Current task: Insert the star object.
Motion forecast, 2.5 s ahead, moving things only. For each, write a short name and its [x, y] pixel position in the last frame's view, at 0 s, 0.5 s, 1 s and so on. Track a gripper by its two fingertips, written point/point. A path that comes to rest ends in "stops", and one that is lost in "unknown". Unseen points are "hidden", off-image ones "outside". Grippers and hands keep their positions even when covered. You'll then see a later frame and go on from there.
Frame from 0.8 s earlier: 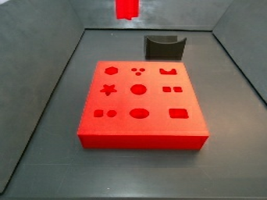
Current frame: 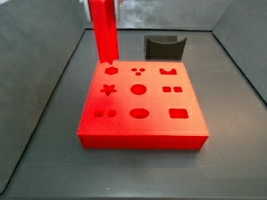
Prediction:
red star peg: [106, 30] [111, 57] [109, 65] [107, 69] [104, 70] [102, 71]
robot gripper: [90, 22]/[118, 21] [98, 50]/[122, 51] [97, 59]/[119, 60] [95, 63]/[117, 65] [92, 65]/[113, 68] [90, 66]/[110, 71]

